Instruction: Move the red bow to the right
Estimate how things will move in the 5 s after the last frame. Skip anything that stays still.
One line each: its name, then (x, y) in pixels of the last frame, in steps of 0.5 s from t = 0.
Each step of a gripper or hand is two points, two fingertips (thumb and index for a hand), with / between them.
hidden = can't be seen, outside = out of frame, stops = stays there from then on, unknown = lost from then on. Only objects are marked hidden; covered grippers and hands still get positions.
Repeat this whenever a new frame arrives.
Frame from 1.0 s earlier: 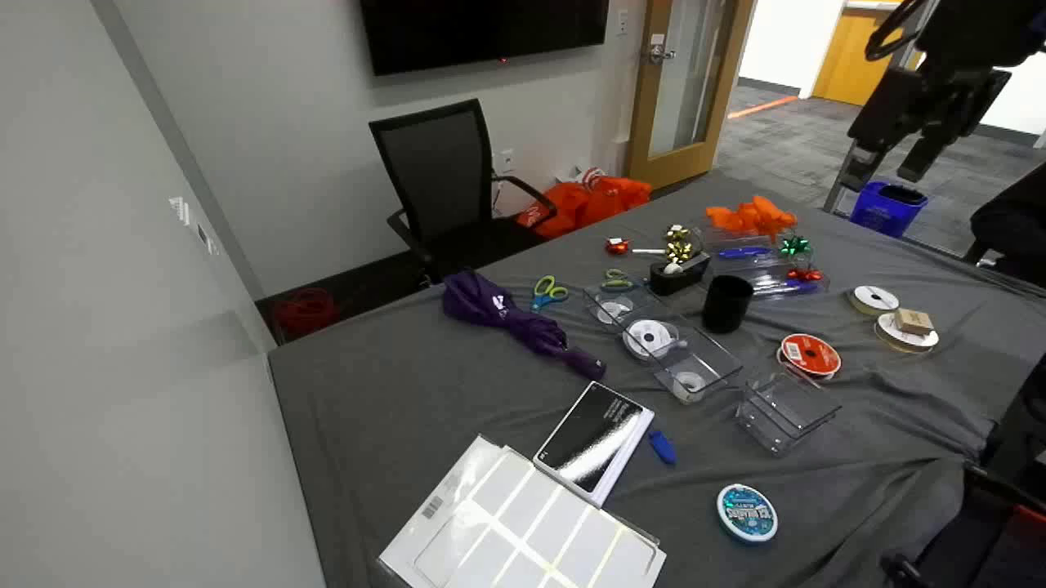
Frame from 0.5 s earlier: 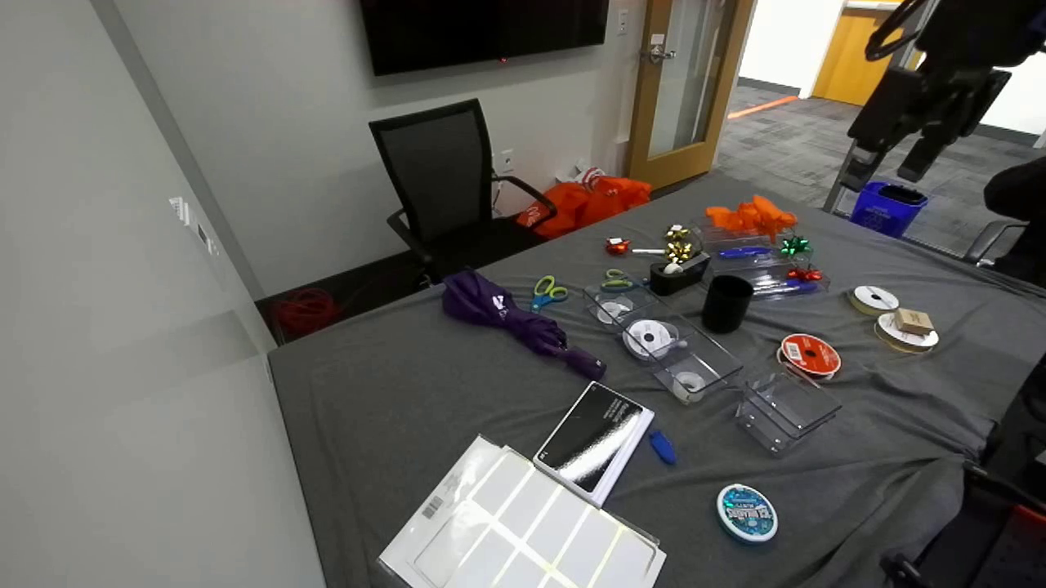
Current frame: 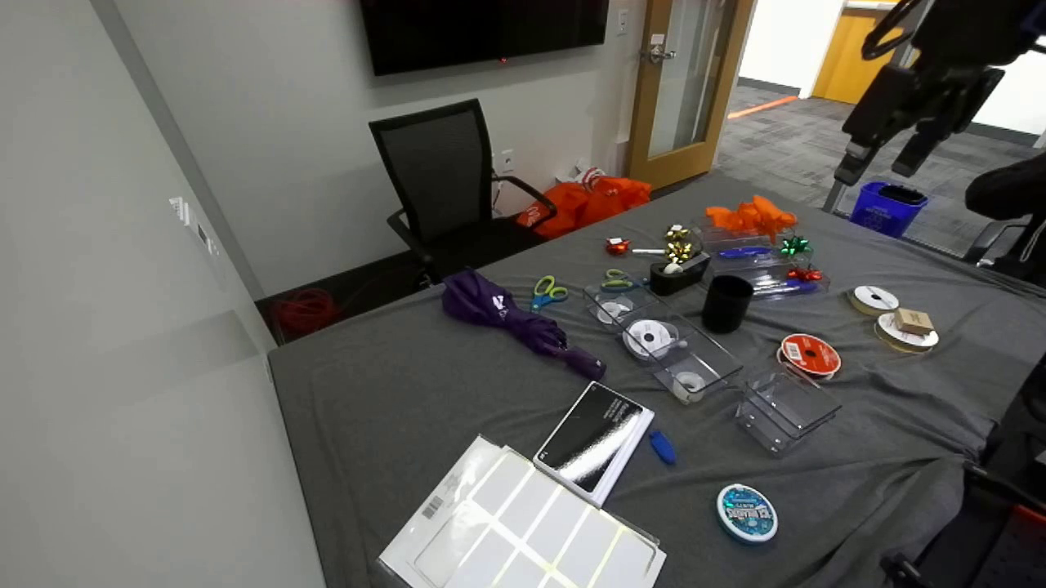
human hand: outside (1035, 204)/(1041, 218) (1035, 224)/(1041, 235) outside outside (1039, 178)/(1043, 190) (1038, 203)/(1043, 216) (1038, 214)/(1043, 227) (1040, 216)/(1043, 227) outside outside
gripper: (897, 167)/(846, 176) (862, 178)/(812, 189) (834, 203)/(787, 212) (828, 211)/(782, 220) (827, 213)/(781, 221) (828, 231)/(786, 239) (828, 244)/(787, 254) (812, 260)/(775, 271) (800, 267)/(778, 274) (795, 267)/(793, 267) (791, 261)/(791, 261)

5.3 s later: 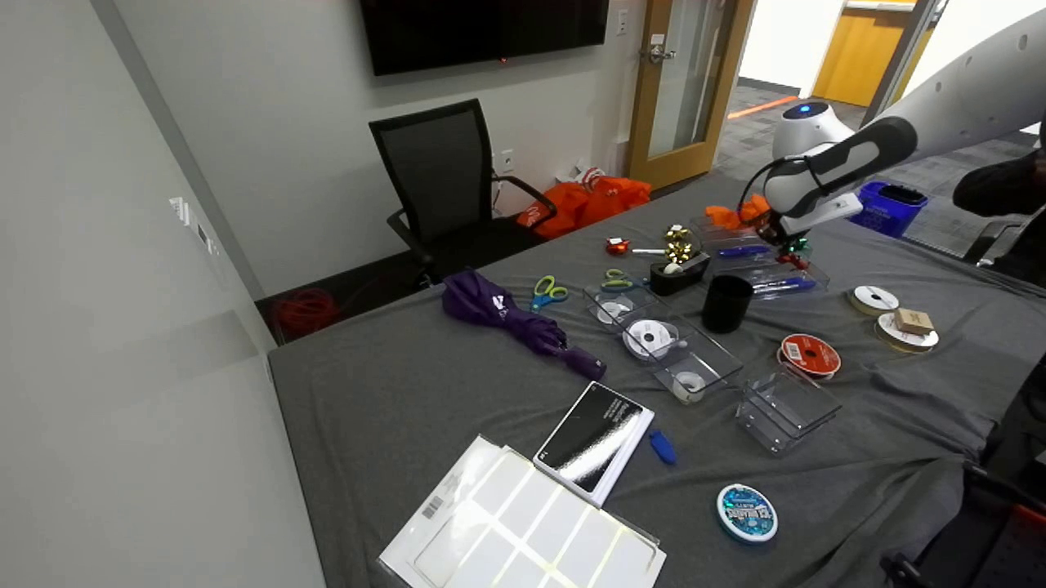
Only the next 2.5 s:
red gift bow: (791, 256) (787, 235) (782, 226) (779, 238) (777, 247) (776, 247)
gripper: (783, 252)/(783, 252) (780, 224)/(780, 224) (780, 216)/(779, 216) (774, 223)/(773, 223) (787, 221)/(765, 223) (789, 218)/(750, 222)

